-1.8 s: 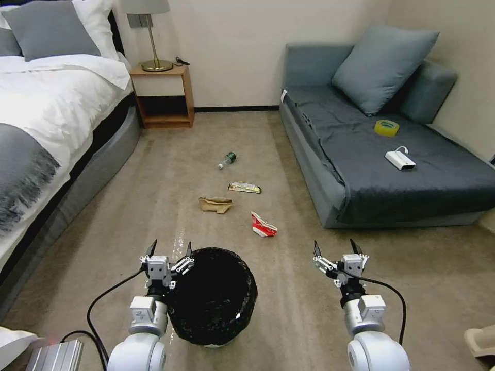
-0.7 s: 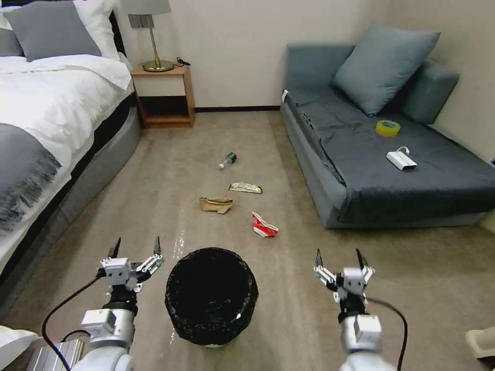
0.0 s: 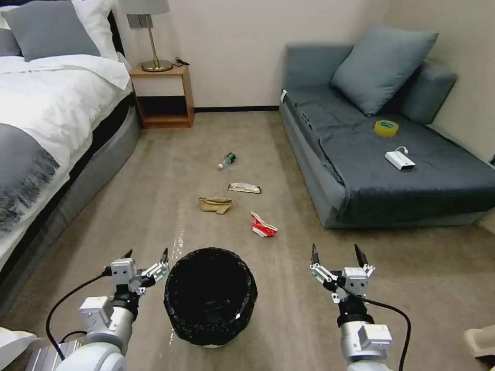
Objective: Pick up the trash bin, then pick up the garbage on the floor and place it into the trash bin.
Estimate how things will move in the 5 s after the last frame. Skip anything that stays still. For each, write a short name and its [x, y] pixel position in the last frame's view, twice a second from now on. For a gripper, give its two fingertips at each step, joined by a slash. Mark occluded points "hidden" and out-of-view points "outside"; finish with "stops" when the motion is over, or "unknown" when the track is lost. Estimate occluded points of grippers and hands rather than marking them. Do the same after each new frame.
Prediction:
black-lined trash bin: [211, 297] [211, 297] [211, 297] [211, 297] [211, 296] [204, 290] [190, 274] [175, 258] [166, 254] [162, 253] [161, 253]
red and white wrapper: [263, 226] [263, 226] [263, 226] [263, 226] [263, 226] [263, 226] [263, 226] [263, 226] [263, 226] [265, 243] [264, 251]
brown paper bag: [216, 205] [216, 205] [216, 205] [216, 205] [216, 205] [216, 205] [216, 205] [216, 205] [216, 206] [213, 220] [213, 225]
yellow and silver wrapper: [244, 188] [244, 188] [244, 188] [244, 188] [244, 188] [244, 188] [244, 188] [244, 188] [244, 189] [245, 199] [245, 204]
robot's left gripper: [131, 255]/[167, 252] [142, 276]/[175, 275] [152, 287]/[181, 284] [166, 287]/[179, 285] [176, 287]/[178, 287] [171, 270]/[173, 269] [146, 251]/[148, 250] [133, 245]/[135, 244] [125, 241]/[127, 240] [119, 240]/[122, 239] [112, 240]/[114, 240]
robot's right gripper: [355, 248]/[315, 248] [335, 254]/[296, 256] [332, 253]/[293, 254] [331, 251]/[294, 251] [336, 248]/[298, 247] [338, 244]/[300, 245] [333, 247]/[294, 252] [328, 250]/[290, 255] [324, 251]/[286, 256] stops

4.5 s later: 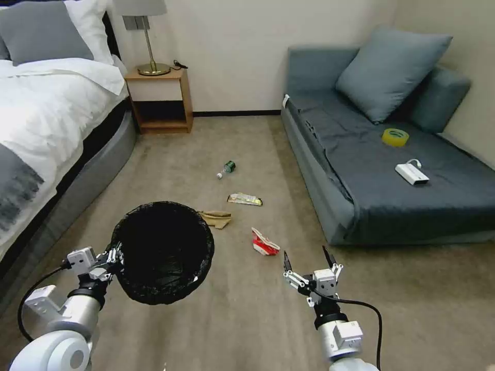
black-lined trash bin: [162, 253] [161, 253] [159, 252] [157, 252] [156, 252] [154, 252] [152, 251] [151, 251] [153, 252] [163, 257] [179, 261]
red and white wrapper: [265, 243] [264, 251] [264, 258] [264, 265] [264, 272] [264, 279] [264, 287] [264, 294] [264, 295] [264, 251] [232, 207]
brown paper bag: [213, 220] [213, 225] [212, 231] [212, 237] [211, 243] [211, 249] [210, 255] [210, 261] [210, 264] [210, 264] hidden
yellow and silver wrapper: [245, 199] [245, 204] [245, 209] [245, 214] [245, 218] [245, 223] [245, 228] [245, 232] stops
robot's left gripper: [119, 240]/[122, 239] [112, 240]/[114, 240] [105, 240]/[108, 240] [103, 239]/[105, 239] [109, 232]/[111, 232] [112, 232]/[114, 231] [110, 234]/[112, 233] [110, 235]/[112, 235] [113, 237]/[115, 237] [123, 243]/[125, 243] [143, 247]/[145, 246]
robot's right gripper: [324, 250]/[286, 255] [322, 250]/[285, 255] [314, 252]/[278, 258] [281, 255]/[250, 265] [297, 282]/[273, 293] [288, 297]/[266, 311] [285, 297]/[265, 311] [276, 303]/[266, 310] [270, 306]/[270, 306] [277, 266]/[277, 266] [244, 204]/[244, 204]

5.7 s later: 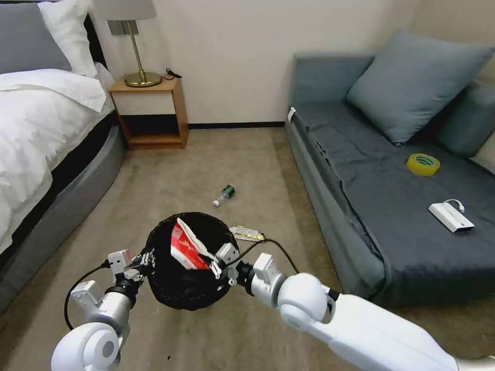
black-lined trash bin: [191, 261] [193, 260] [184, 251] [176, 245] [162, 240] [151, 238] [145, 236] [142, 234] stops
red and white wrapper: [191, 247] [196, 257] [182, 268] [174, 267] [164, 263] [156, 261] [151, 259] [147, 258] [148, 258] [147, 259] [142, 257]
brown paper bag: hidden hidden hidden [210, 264] [210, 264] [210, 264] [210, 264] [208, 268] [205, 285] [203, 301] [203, 300]
yellow and silver wrapper: [245, 234] [245, 234] [245, 234] [245, 234] [245, 234] [245, 234] [245, 234] [245, 238] [244, 251] [244, 263] [244, 263]
robot's left gripper: [154, 245]/[155, 245] [153, 245]/[155, 244] [142, 235]/[144, 235] [135, 231]/[137, 230] [122, 229]/[124, 228] [109, 229]/[111, 228] [102, 226]/[104, 225] [96, 225]/[98, 224] [98, 225]/[100, 224] [96, 226]/[98, 225] [97, 220]/[99, 219]
robot's right gripper: [202, 255]/[202, 255] [208, 257]/[204, 261] [236, 234]/[216, 253] [284, 221]/[251, 239] [304, 248]/[267, 260] [301, 249]/[265, 262] [298, 251]/[262, 264] [297, 251]/[261, 264] [297, 248]/[261, 261] [289, 251]/[254, 265] [259, 259]/[236, 284]

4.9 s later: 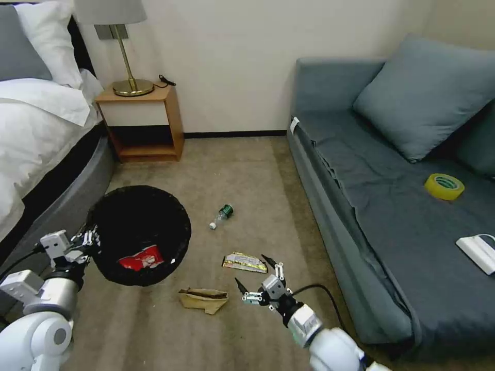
black-lined trash bin: [138, 236] [141, 232] [144, 228] [146, 225] [146, 227] [145, 227] [139, 234] [133, 247] [151, 249] [169, 252] [172, 252]
red and white wrapper: [142, 258] [144, 254] [147, 250] [149, 248] [149, 249] [149, 250] [141, 257] [136, 269] [154, 272] [172, 274] [173, 275]
brown paper bag: [203, 301] [203, 297] [203, 293] [204, 289] [206, 282] [207, 279] [203, 275] [217, 220] [188, 220] [159, 220] [177, 239]
robot's left gripper: [95, 222]/[97, 221] [110, 211]/[112, 211] [108, 211]/[111, 210] [101, 210]/[103, 209] [100, 212]/[103, 211] [101, 211]/[103, 211] [93, 218]/[96, 218] [90, 234]/[92, 233] [115, 237]/[117, 237] [129, 238]/[131, 238] [135, 238]/[137, 238]
robot's right gripper: [264, 258]/[238, 280] [223, 270]/[205, 296] [202, 290]/[187, 316] [216, 288]/[202, 312] [217, 288]/[206, 307] [215, 292]/[211, 299] [212, 285]/[212, 285] [224, 234]/[224, 234] [217, 205]/[217, 205] [174, 230]/[174, 230] [188, 255]/[185, 258]

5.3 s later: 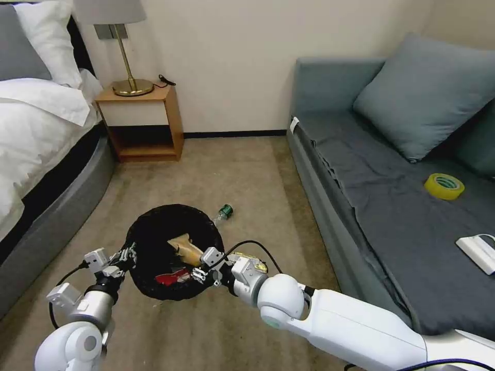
black-lined trash bin: [175, 252] [170, 251] [163, 250] [156, 248] [153, 247] [152, 246] [152, 246] [150, 246] [148, 248] stops
red and white wrapper: [174, 276] [173, 274] [168, 273] [160, 272] [157, 271] [156, 271] [156, 271] [155, 271] [152, 272] stops
brown paper bag: [188, 251] [186, 261] [180, 263] [172, 262] [169, 260] [169, 259] [169, 259] [167, 259] [164, 261] stops
yellow and silver wrapper: [244, 263] [244, 263] [244, 263] [244, 263] [244, 263] [244, 263] [244, 263] [244, 272] [244, 283] [244, 294] [244, 301]
robot's left gripper: [134, 240]/[136, 239] [126, 237]/[128, 236] [120, 239]/[122, 238] [112, 238]/[114, 237] [105, 236]/[107, 235] [108, 235]/[110, 234] [109, 236]/[110, 235] [107, 237]/[109, 236] [107, 237]/[109, 236] [105, 238]/[107, 237] [103, 238]/[105, 237]
robot's right gripper: [196, 252]/[186, 264] [210, 225]/[186, 251] [270, 211]/[238, 231] [300, 244]/[264, 257] [301, 259]/[264, 268] [303, 256]/[265, 264] [300, 255]/[262, 264] [299, 256]/[262, 264] [297, 256]/[260, 266] [281, 264]/[246, 277] [265, 270]/[242, 293]

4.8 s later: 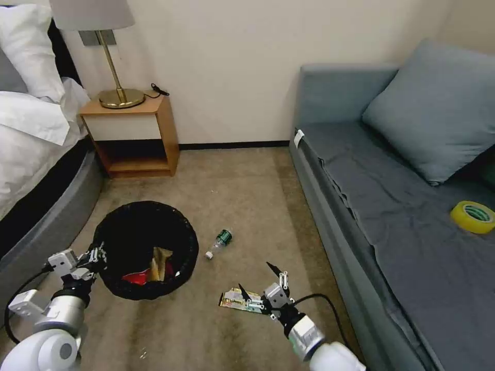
yellow and silver wrapper: [244, 301] [244, 301] [244, 301] [244, 301] [244, 301] [244, 301] [244, 301] [244, 303] [244, 300] [248, 289] [249, 256]
robot's right gripper: [269, 264]/[241, 285] [258, 280]/[243, 304] [263, 289]/[252, 311] [259, 293]/[247, 315] [261, 296]/[248, 318] [261, 296]/[248, 318] [261, 295]/[248, 315] [262, 300]/[248, 321] [258, 305]/[252, 314] [257, 303]/[257, 303] [258, 265]/[258, 265]

